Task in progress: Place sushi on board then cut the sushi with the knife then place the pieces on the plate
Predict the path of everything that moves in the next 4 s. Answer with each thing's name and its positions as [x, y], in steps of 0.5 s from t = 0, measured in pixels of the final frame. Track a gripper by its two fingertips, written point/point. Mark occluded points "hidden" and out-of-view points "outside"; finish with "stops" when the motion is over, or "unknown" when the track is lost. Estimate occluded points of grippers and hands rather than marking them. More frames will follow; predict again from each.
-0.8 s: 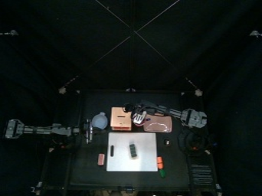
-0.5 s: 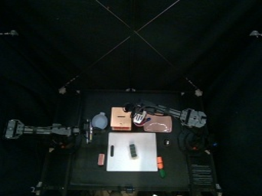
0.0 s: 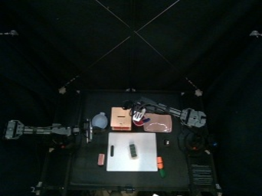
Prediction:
red plastic knife: [139, 121] [139, 119] [140, 118] [142, 117] [139, 127] [135, 135] [132, 139] [131, 141] [131, 142]
robot's left gripper: [104, 130]/[104, 130] [104, 130]/[104, 130] [104, 129]/[104, 129] [105, 128]/[105, 128] [105, 126]/[105, 132] [107, 130]/[106, 139] [115, 134]/[113, 144] [120, 138]/[119, 148] [123, 138]/[122, 147]
robot's right gripper: [140, 119]/[141, 117] [140, 117]/[142, 114] [143, 114]/[144, 111] [146, 114]/[147, 111] [144, 129]/[145, 126] [143, 137]/[144, 134] [141, 142]/[141, 139] [139, 143]/[140, 140] [139, 144]/[139, 141]

